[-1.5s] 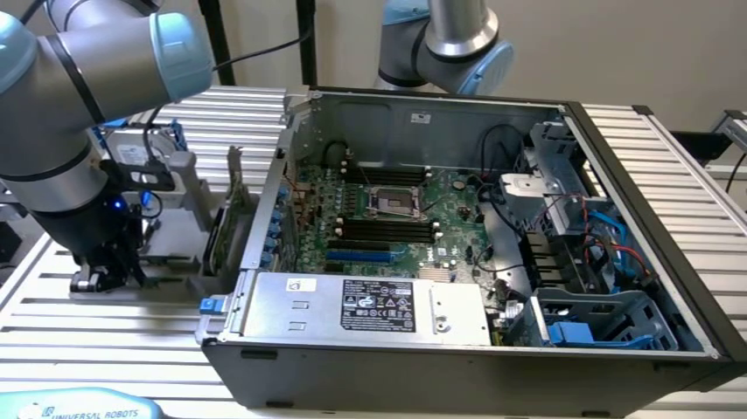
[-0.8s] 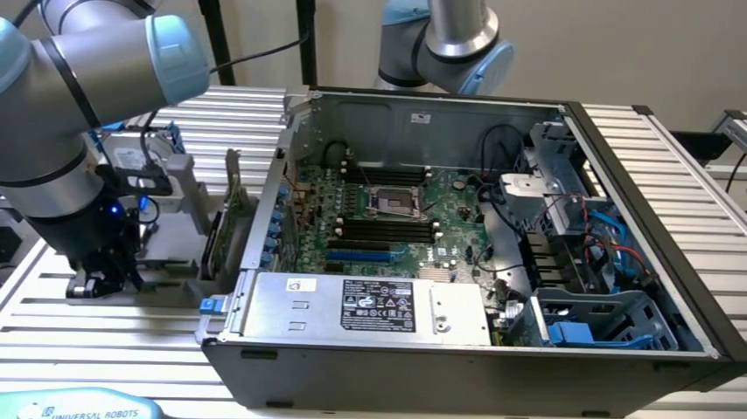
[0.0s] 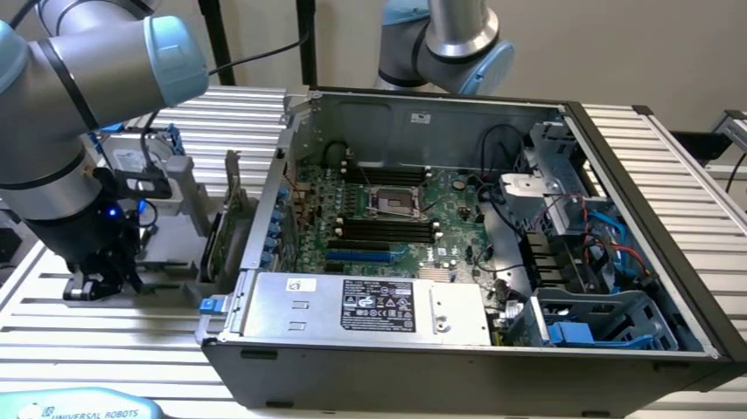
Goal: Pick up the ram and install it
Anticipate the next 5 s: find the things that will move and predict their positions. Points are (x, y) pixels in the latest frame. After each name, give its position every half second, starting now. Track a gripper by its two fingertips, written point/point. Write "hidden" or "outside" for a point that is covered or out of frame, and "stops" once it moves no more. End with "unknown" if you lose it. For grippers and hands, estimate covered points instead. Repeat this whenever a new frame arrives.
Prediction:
green RAM module: (128, 290) (123, 285) (118, 280) (113, 276) (108, 271) (105, 261) (103, 248) (101, 234) (113, 221) (128, 208) (143, 193)
gripper: (134, 289)/(133, 291) (134, 289)/(133, 291) (131, 286)/(130, 288) (126, 279)/(125, 281) (119, 269)/(118, 272) (113, 259)/(111, 261) (108, 247)/(107, 249) (111, 234)/(109, 237) (122, 221)/(121, 223) (136, 206)/(135, 209) (151, 190)/(150, 193)

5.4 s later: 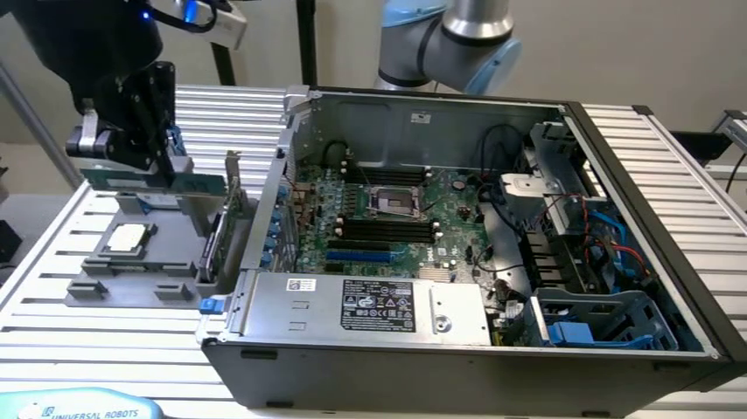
green RAM module: (154, 182) (178, 179) (202, 178) (226, 178) (251, 178) (275, 178) (298, 177) (321, 176) (343, 174) (359, 170) (369, 165)
gripper: (166, 179)/(164, 182) (189, 175)/(188, 178) (214, 175)/(213, 178) (238, 176)/(237, 178) (262, 176)/(261, 178) (286, 176)/(285, 178) (310, 176)/(309, 178) (333, 175)/(333, 177) (354, 172)/(354, 174) (368, 167)/(368, 169) (377, 162)/(377, 164)

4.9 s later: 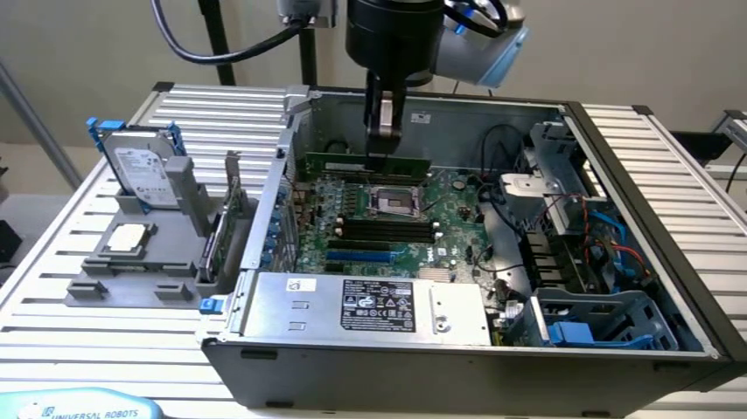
green RAM module: (368, 166) (375, 161) (381, 158) (386, 157) (391, 156) (396, 155) (400, 154) (400, 154) (400, 155) (399, 159) (398, 163)
gripper: (375, 163)/(375, 165) (382, 158)/(382, 160) (388, 153)/(388, 155) (397, 151)/(397, 153) (405, 152)/(405, 154) (405, 152)/(405, 154) (405, 152)/(405, 154) (405, 152)/(405, 154) (405, 152)/(405, 154) (405, 154)/(405, 156) (403, 160)/(403, 162)

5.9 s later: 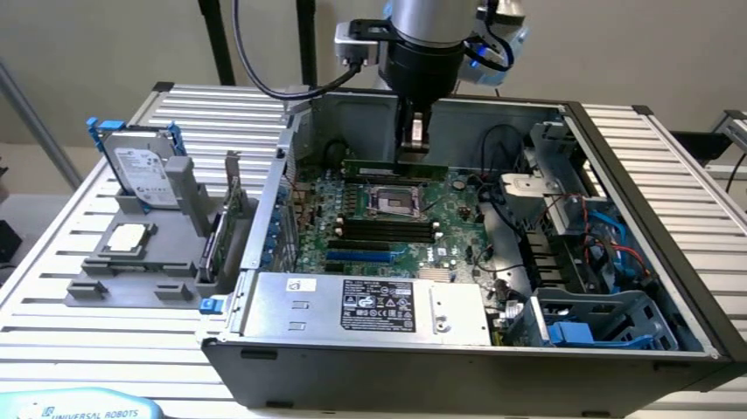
green RAM module: (396, 171) (394, 176) (394, 182) (394, 187) (393, 193) (392, 198) (391, 205) (391, 210) (391, 215) (390, 220) (389, 223)
gripper: (400, 170)/(400, 171) (399, 175)/(400, 177) (399, 182)/(399, 184) (398, 188)/(398, 190) (398, 194)/(398, 195) (397, 199)/(397, 201) (396, 204)/(396, 206) (396, 209)/(396, 211) (395, 214)/(395, 216) (395, 219)/(395, 220) (395, 222)/(395, 224)

